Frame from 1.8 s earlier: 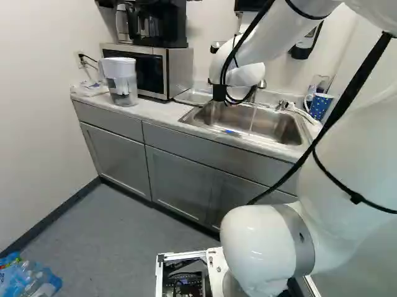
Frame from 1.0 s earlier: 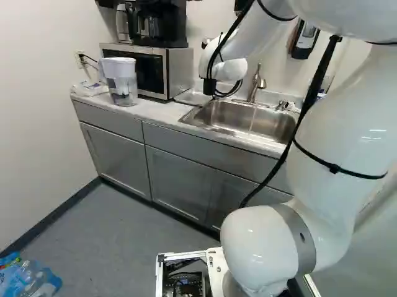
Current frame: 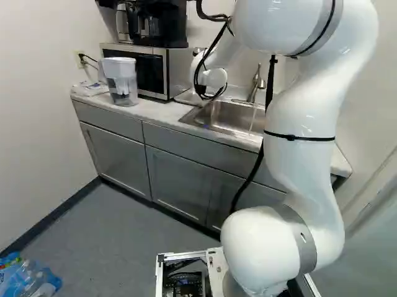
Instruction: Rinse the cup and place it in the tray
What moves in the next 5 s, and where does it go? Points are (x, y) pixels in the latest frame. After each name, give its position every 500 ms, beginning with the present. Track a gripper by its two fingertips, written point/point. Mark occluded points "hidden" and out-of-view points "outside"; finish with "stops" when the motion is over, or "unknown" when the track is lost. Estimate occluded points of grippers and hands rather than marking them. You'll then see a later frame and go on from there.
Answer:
black gripper with orange fingertips: (194, 74)/(208, 75) (190, 77)/(205, 79) (190, 80)/(204, 82) (190, 80)/(204, 82) (189, 80)/(205, 82) (185, 79)/(210, 82) (185, 77)/(212, 80) (185, 73)/(214, 76) (187, 68)/(216, 71) (188, 63)/(218, 66) (192, 59)/(222, 63)

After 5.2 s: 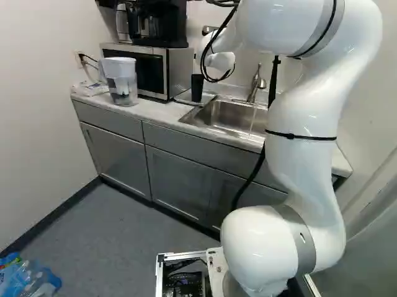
black gripper with orange fingertips: (195, 58)/(225, 62) (201, 58)/(231, 62) (207, 56)/(237, 61) (215, 53)/(244, 58) (222, 52)/(251, 57) (227, 54)/(256, 59) (230, 55)/(259, 61) (234, 57)/(262, 62) (234, 59)/(261, 64) stops

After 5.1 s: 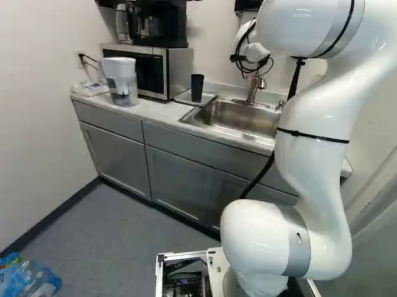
black gripper with orange fingertips: (233, 61)/(260, 67) (232, 61)/(259, 67) (231, 62)/(259, 67) (231, 63)/(259, 68) (232, 61)/(260, 67) (233, 56)/(262, 62) (236, 52)/(266, 59) (241, 53)/(272, 59) (244, 61)/(277, 67) (244, 73)/(277, 79) (245, 80)/(277, 87)

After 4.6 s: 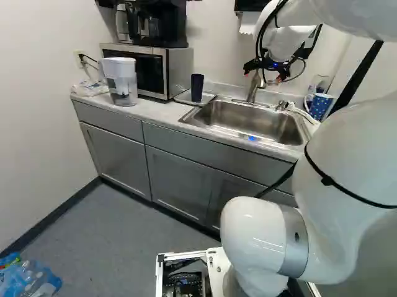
dark blue plastic cup: (197, 88) (197, 88) (197, 88) (197, 88) (199, 87) (201, 87) (205, 86) (211, 85) (216, 83) (222, 82) (225, 82)
black gripper with orange fingertips: (244, 75)/(277, 82) (245, 81)/(277, 88) (245, 87)/(276, 94) (245, 93)/(276, 100) stops

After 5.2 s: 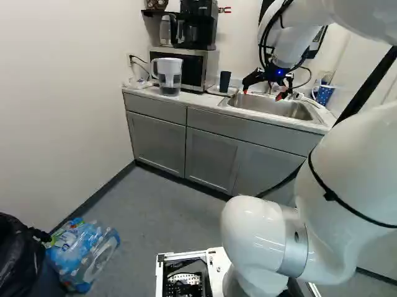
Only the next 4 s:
black gripper with orange fingertips: (245, 94)/(276, 101) (244, 95)/(275, 102) (240, 99)/(271, 105) (234, 105)/(265, 111) (227, 111)/(258, 118) (220, 118)/(251, 125) (212, 124)/(243, 133) (207, 129)/(238, 139) (205, 132)/(236, 142)

